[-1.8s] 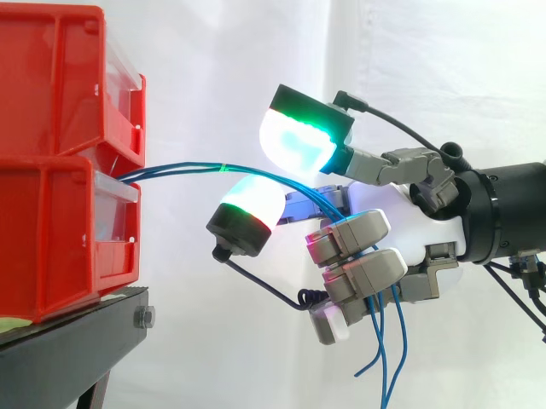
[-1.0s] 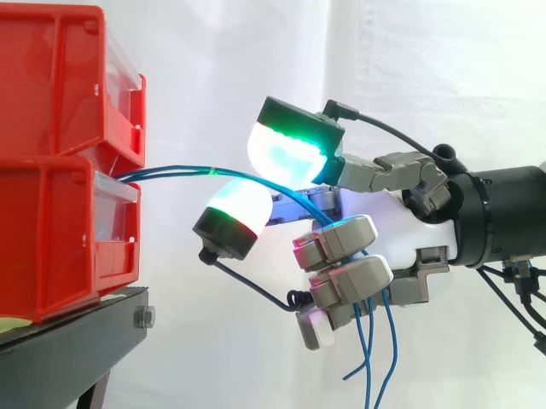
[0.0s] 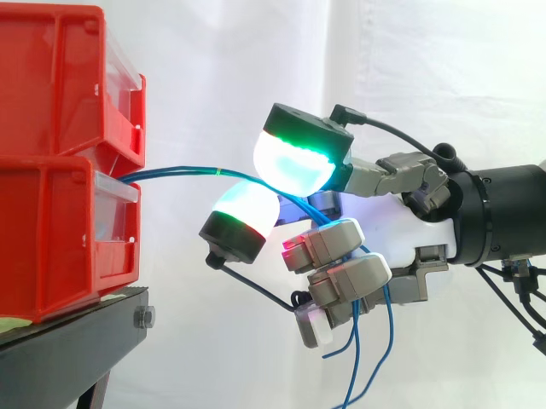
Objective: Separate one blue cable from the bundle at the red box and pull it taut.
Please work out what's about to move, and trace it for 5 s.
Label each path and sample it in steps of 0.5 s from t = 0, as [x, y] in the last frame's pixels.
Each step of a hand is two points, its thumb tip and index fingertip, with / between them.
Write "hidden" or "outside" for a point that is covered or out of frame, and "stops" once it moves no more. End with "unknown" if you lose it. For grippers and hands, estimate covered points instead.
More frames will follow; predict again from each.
blue cable: [281, 193] [288, 193] [294, 193] [291, 194] [286, 195] [292, 196] [289, 198] [286, 200] [284, 203] [291, 208] [294, 207]
five-fingered robot hand: [286, 193]/[260, 183] [286, 189]/[261, 182] [285, 186]/[262, 181] [282, 188]/[262, 183] [290, 195]/[264, 186] [294, 198]/[265, 187] [295, 202]/[265, 190] [296, 206]/[265, 192] [294, 205]/[265, 195] [281, 188]/[261, 196] [280, 193]/[264, 195]

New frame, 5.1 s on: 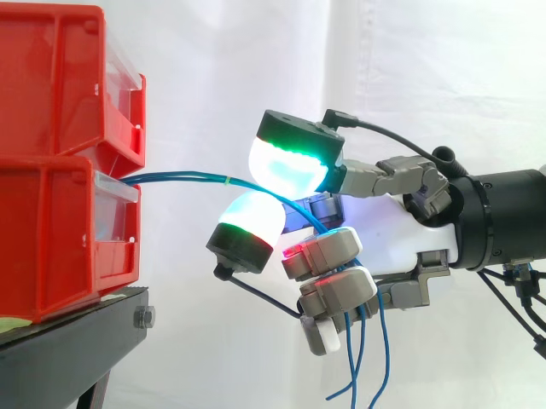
blue cable: [302, 210] [302, 210] [303, 209] [303, 210] [303, 212] [303, 208] [306, 202] stops
blue cable: [294, 207] [294, 206] [294, 205] [295, 207] [295, 208] [291, 203] [291, 197] [294, 197] [293, 195] stops
blue cable: [290, 204] [290, 204] [290, 203] [289, 203] [288, 204] [289, 202] [292, 199] [292, 198] [292, 196] stops
five-fingered robot hand: [281, 195]/[265, 194] [286, 196]/[264, 193] [289, 195]/[264, 193] [283, 194]/[264, 194] [280, 195]/[264, 195] [284, 197]/[263, 191] [292, 197]/[262, 185] [297, 197]/[261, 183] [295, 191]/[260, 182] [292, 185]/[259, 182] [281, 176]/[258, 181]

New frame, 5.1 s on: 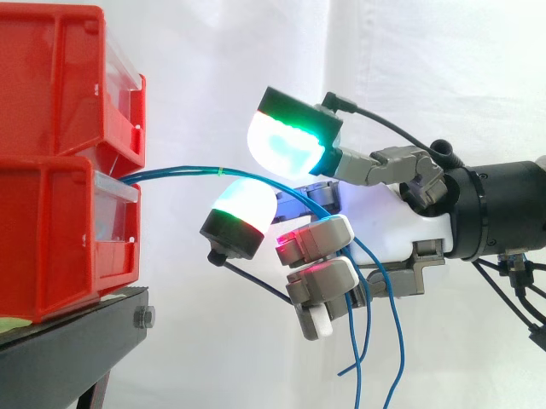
five-fingered robot hand: [276, 174]/[258, 181] [283, 187]/[260, 181] [293, 193]/[260, 180] [287, 187]/[261, 180] [280, 182]/[261, 180] [276, 178]/[261, 181] [280, 183]/[262, 181] [285, 187]/[262, 180] [289, 187]/[262, 178] [291, 186]/[262, 178] [287, 181]/[262, 177]

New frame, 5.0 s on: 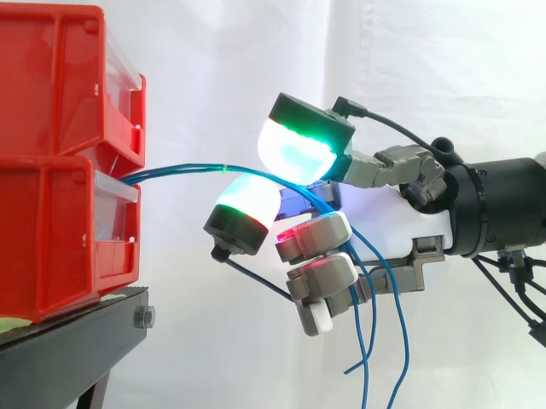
blue cable: [313, 196] [314, 196] [313, 198] [317, 202] [321, 206] [316, 203] [308, 199] [312, 198] [317, 197] [323, 199] [319, 195]
blue cable: [293, 188] [293, 187] [294, 190] [289, 190] [283, 189] [287, 190] [293, 191] [291, 188] [288, 185] [281, 179] [282, 180]
five-fingered robot hand: [287, 181]/[262, 177] [282, 174]/[262, 176] [282, 178]/[263, 179] [288, 185]/[265, 182] [294, 193]/[267, 184] [291, 190]/[267, 184] [285, 185]/[267, 182] [285, 184]/[266, 179] [286, 182]/[265, 176] [292, 184]/[265, 174] [293, 184]/[265, 173]

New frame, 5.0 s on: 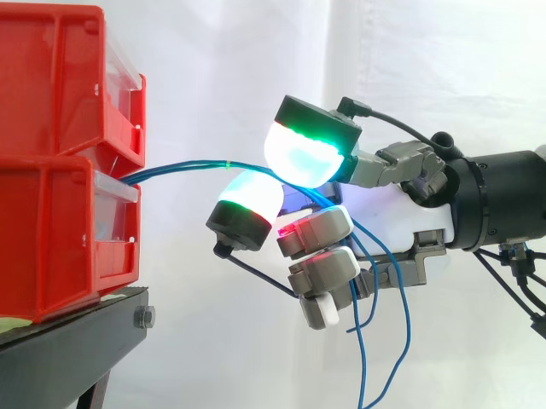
blue cable: [319, 195] [315, 192] [313, 192] [313, 193] [319, 198] [312, 198] [309, 202] [300, 211] [287, 221] [275, 224] [270, 225]
five-fingered robot hand: [293, 184]/[265, 173] [289, 179]/[265, 174] [285, 177]/[265, 174] [284, 179]/[266, 175] [290, 184]/[268, 176] [296, 187]/[270, 178] [286, 174]/[268, 175] [281, 165]/[266, 173] [287, 171]/[266, 173] [289, 181]/[264, 173] [282, 179]/[260, 174]

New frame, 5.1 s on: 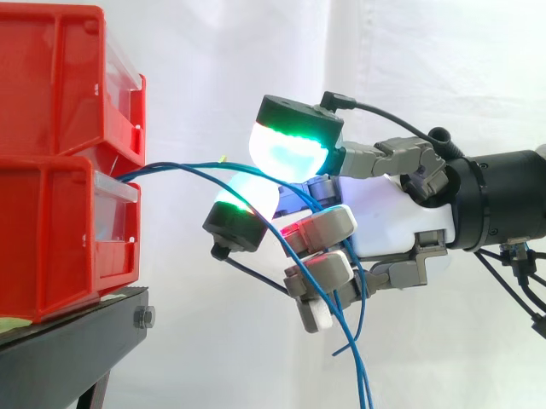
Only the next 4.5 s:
blue cable: [270, 226] [276, 225] [276, 225] [277, 225] [277, 225] [275, 225] [274, 227] [269, 233] [269, 234] [271, 208]
blue cable: [284, 183] [285, 184] [285, 183] [286, 183] [286, 182] [286, 181] [286, 184] [286, 194] [286, 196] [280, 156]
blue cable: [291, 190] [290, 190] [289, 188] [289, 187] [288, 185] [289, 183] [289, 187] [287, 195] [285, 197] [282, 165]
five-fingered robot hand: [281, 179]/[259, 174] [267, 174]/[258, 175] [268, 174]/[259, 174] [269, 174]/[259, 173] [270, 175]/[259, 172] [264, 163]/[258, 171] [266, 176]/[259, 175] [270, 176]/[260, 185] [275, 186]/[261, 187] [270, 156]/[255, 153]

